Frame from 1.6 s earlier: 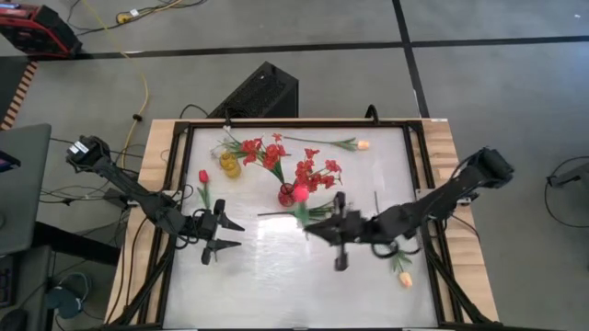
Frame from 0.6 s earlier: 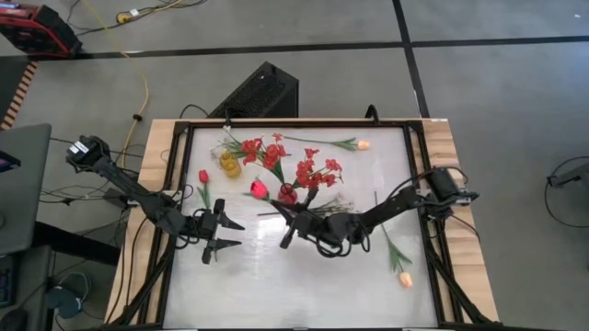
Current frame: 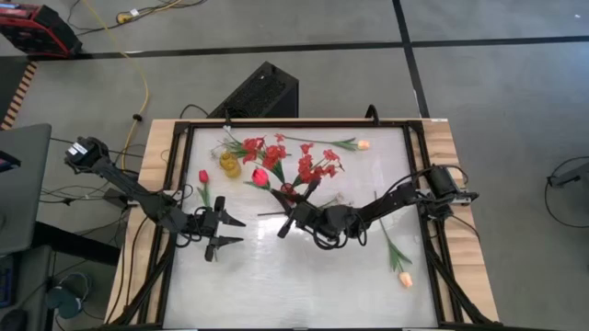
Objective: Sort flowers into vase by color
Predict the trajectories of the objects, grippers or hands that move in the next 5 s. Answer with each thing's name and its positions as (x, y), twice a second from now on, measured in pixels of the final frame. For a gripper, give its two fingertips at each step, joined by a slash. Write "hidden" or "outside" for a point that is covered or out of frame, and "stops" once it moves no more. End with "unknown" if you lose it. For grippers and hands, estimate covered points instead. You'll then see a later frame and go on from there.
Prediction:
red tulip: (271, 188) (272, 185) (273, 181) (273, 177) (272, 177) (270, 185) (269, 196) (269, 198) (268, 198) (268, 198) (266, 191)
red flower bunch: (269, 160) (269, 160) (269, 161) (266, 164) (264, 169) stops
red flower bunch: (314, 169) (313, 168) (312, 166) (310, 162) stops
robot's left gripper: (245, 226)/(243, 239) (245, 226)/(243, 239) (245, 226)/(243, 239) (245, 226)/(244, 239) (245, 227)/(243, 239) (245, 227)/(243, 239) (245, 227)/(243, 239) (245, 226)/(244, 239) (247, 225)/(245, 237) (248, 220)/(247, 232) (245, 213)/(245, 226)
robot's right gripper: (272, 190)/(272, 189) (273, 189)/(273, 188) (275, 187)/(275, 186) (275, 183)/(275, 183) (276, 185)/(276, 184) (276, 187)/(278, 184) (282, 191)/(283, 188) (287, 199)/(292, 190) (275, 220)/(279, 211) (267, 203)/(267, 202) (274, 191)/(274, 191)

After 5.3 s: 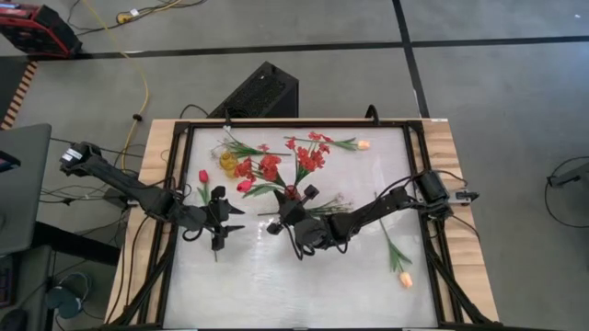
red tulip: (208, 210) (208, 210) (208, 210) (208, 210) (208, 210) (208, 210) (209, 210) (214, 212) (227, 222) (241, 233) (253, 240)
yellow glass vase: (230, 165) (230, 165) (230, 165) (230, 165) (230, 165) (230, 165) (230, 165) (231, 165) (236, 165) (241, 165) (243, 165)
robot's left gripper: (244, 214)/(245, 226) (241, 210)/(242, 223) (241, 209)/(242, 221) (237, 210)/(238, 221) (209, 210)/(215, 217) (207, 207)/(216, 212) (207, 214)/(216, 218) (212, 217)/(214, 218) (221, 221)/(221, 221) (232, 236)/(232, 236) (244, 249)/(244, 249)
robot's right gripper: (276, 191)/(276, 191) (270, 195)/(270, 195) (267, 186)/(267, 186) (272, 189)/(273, 189) (286, 221)/(286, 219) (293, 231)/(294, 228) (295, 232)/(296, 229) (295, 232)/(296, 229) (296, 236)/(297, 233) (296, 238)/(297, 235) (299, 248)/(299, 245)

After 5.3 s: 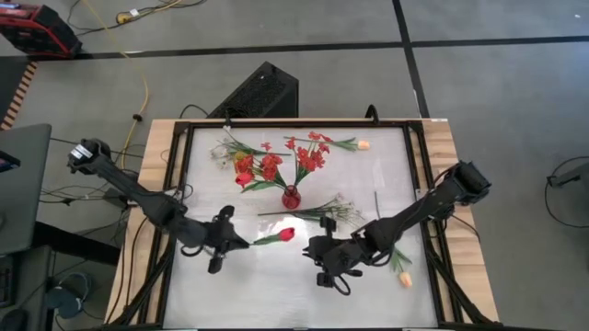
red tulip: (259, 242) (259, 251) (269, 248) (274, 243) (283, 231) (299, 203) (300, 192) (301, 181) (299, 183) (297, 189) (296, 192)
robot's left gripper: (249, 246)/(249, 246) (259, 253)/(259, 253) (269, 250)/(269, 250) (270, 247)/(270, 247) (268, 242)/(267, 246) (254, 233)/(253, 242) (249, 227)/(250, 235) stops
robot's right gripper: (303, 253)/(303, 249) (276, 262)/(276, 247) (264, 262)/(263, 246) (260, 249)/(260, 240) (271, 240)/(271, 239) (290, 200)/(290, 199) (288, 185)/(288, 185) (293, 180)/(293, 179) (291, 185)/(291, 184) (290, 188)/(292, 185) (291, 194)/(295, 185)

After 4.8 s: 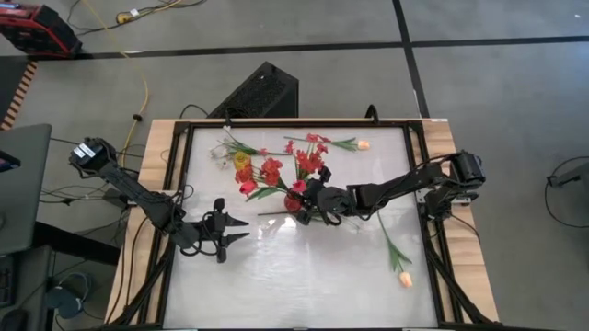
white flower bunch: (317, 212) (317, 212) (317, 212) (317, 212) (317, 212) (317, 216) (317, 219) (313, 236) (315, 228) (308, 233) (308, 256)
robot's left gripper: (249, 225)/(249, 234) (249, 226)/(250, 234) (249, 228)/(249, 236) (250, 236)/(250, 244) (268, 220)/(269, 231) (277, 209)/(277, 219) (275, 222)/(275, 222) (274, 232)/(274, 232) (270, 230)/(270, 230) (259, 228)/(259, 228) (249, 251)/(249, 251)
robot's right gripper: (290, 190)/(294, 184) (297, 198)/(302, 186) (321, 222)/(325, 209) (333, 261)/(337, 247) (332, 264)/(336, 251) (331, 263)/(335, 250) (333, 265)/(336, 252) (333, 274)/(336, 261) (318, 304)/(317, 289) (328, 324)/(325, 309) (298, 287)/(298, 274)

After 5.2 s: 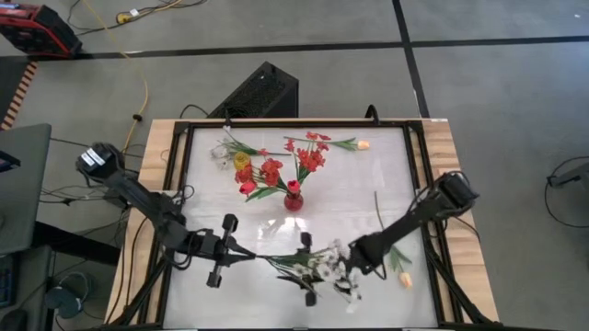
white flower bunch: (311, 268) (313, 268) (310, 261) (302, 250) (293, 245) (290, 242) (287, 246) (262, 243) (203, 209) (172, 162) (186, 140)
robot's left gripper: (254, 257)/(254, 257) (259, 258)/(259, 258) (261, 257)/(261, 257) (264, 255)/(262, 263) (275, 255)/(270, 269) (283, 259)/(279, 273) (282, 264)/(281, 265) (275, 265)/(275, 265) (236, 220)/(236, 220) (223, 158)/(223, 158) (229, 129)/(229, 129)
robot's right gripper: (278, 278)/(277, 265) (269, 269)/(268, 254) (268, 263)/(268, 254) (272, 263)/(272, 262) (272, 259)/(272, 257) (274, 262)/(274, 260) (275, 265)/(274, 261) (287, 277)/(285, 259) (293, 286)/(291, 267) stops

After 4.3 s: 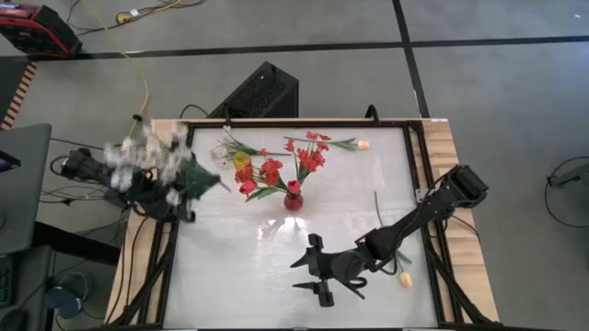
white flower bunch: (166, 171) (180, 149) (195, 126) (208, 109) (213, 113) (218, 117) (217, 130) (218, 131) (219, 129) stops
robot's left gripper: (221, 179)/(221, 179) (226, 135)/(226, 135) (231, 132)/(231, 132) (231, 136)/(231, 136) (236, 138)/(236, 138) (240, 145)/(240, 146) (239, 150)/(241, 154) (240, 154)/(243, 161) (236, 154)/(240, 161) (216, 156)/(221, 164) (196, 171)/(201, 179)

